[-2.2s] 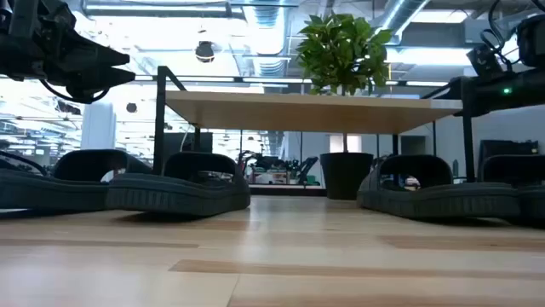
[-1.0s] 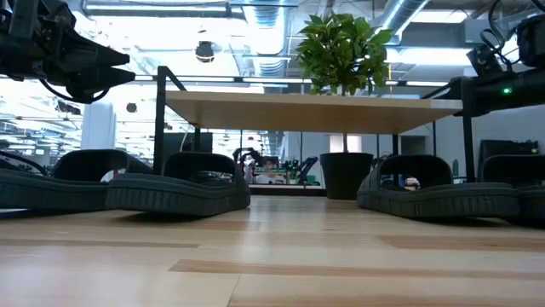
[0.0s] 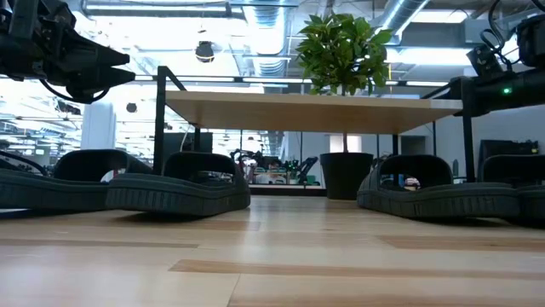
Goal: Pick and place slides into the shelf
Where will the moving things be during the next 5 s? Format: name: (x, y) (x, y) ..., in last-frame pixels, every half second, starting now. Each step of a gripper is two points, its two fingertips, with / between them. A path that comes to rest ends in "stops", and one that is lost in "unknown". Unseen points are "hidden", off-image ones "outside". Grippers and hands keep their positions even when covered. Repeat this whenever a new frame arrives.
robot's left gripper: (135, 76)/(128, 62) (135, 76)/(128, 62) (135, 76)/(128, 62) (135, 76)/(128, 62) (135, 79)/(131, 67) (135, 77)/(133, 65) (125, 29)/(110, 5) (110, 79)/(87, 55) (93, 125)/(70, 103) (101, 84)/(84, 70) (95, 90)/(81, 82)

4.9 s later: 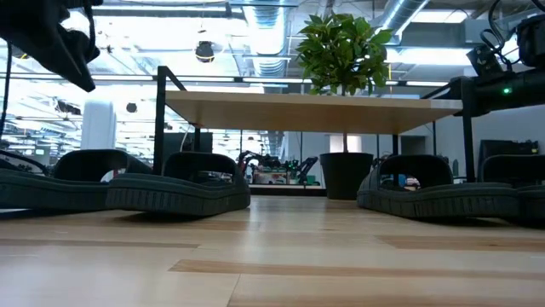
robot's left gripper: (92, 89)/(78, 79) (114, 90)/(103, 89) (96, 127)/(84, 131) (95, 132)/(84, 137) (90, 144)/(78, 150) (95, 145)/(85, 150) (99, 171)/(88, 181) (103, 178)/(93, 191) (103, 166)/(93, 179) (102, 165)/(93, 178) (98, 169)/(93, 175)

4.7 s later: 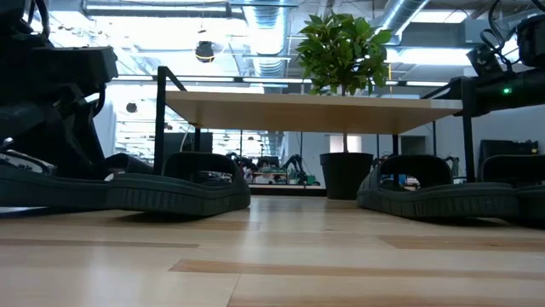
black slide sandal: (68, 182) (68, 182) (66, 182) (62, 177) (56, 155) (51, 133) (58, 110) (72, 90) (74, 88) (78, 85) (103, 65)
robot's left gripper: (102, 165)/(93, 177) (96, 172)/(94, 173) (91, 176)/(90, 176) (82, 171)/(82, 171) (66, 144)/(66, 144) (66, 109)/(66, 109) (74, 90)/(74, 90) (90, 78)/(90, 78) (104, 68)/(104, 68) (97, 83)/(97, 83) (118, 63)/(118, 63)

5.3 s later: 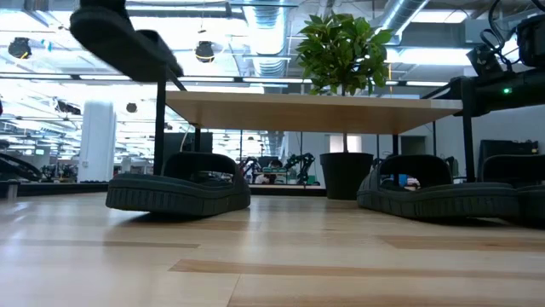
black slide sandal: (125, 44) (162, 19) (191, 13) (216, 20) (233, 27) (219, 32) (216, 39) (215, 48) (221, 60) (217, 66) (215, 66)
robot's left gripper: (134, 36)/(134, 36) (152, 9)/(152, 9) outside (221, 3)/(221, 3) (229, 25)/(229, 25) (217, 22)/(217, 22) (213, 30)/(213, 30) (211, 34)/(211, 34) (219, 48)/(219, 48) (216, 56)/(216, 56) (216, 57)/(216, 57)

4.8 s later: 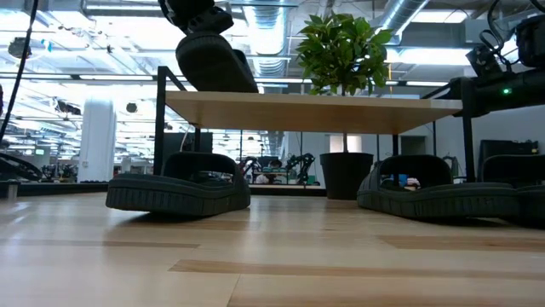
black slide sandal: (216, 66) (212, 67) (213, 67) (211, 69) (210, 70) (209, 72) (208, 77) stops
robot's left gripper: (216, 56)/(216, 56) (213, 59)/(213, 59) (213, 59)/(213, 59) (212, 60)/(212, 60) (211, 63)/(211, 63) (210, 64)/(212, 66) (208, 66)/(212, 69) (204, 68)/(208, 71) (198, 57)/(201, 61) (195, 6)/(198, 9) outside

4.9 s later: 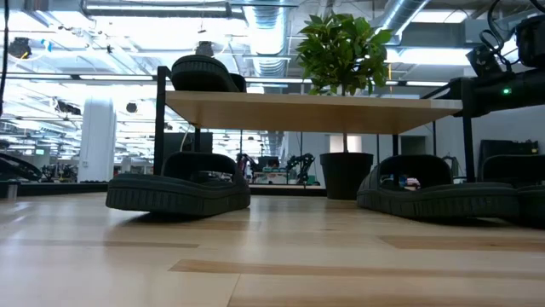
robot's left gripper: outside outside (146, 25)/(151, 26) (121, 71)/(122, 65) (63, 92)/(56, 79) (62, 79)/(48, 63) (77, 130)/(64, 122) (90, 170)/(75, 164) (77, 220)/(49, 217) (79, 225)/(41, 222) (101, 220)/(66, 217)

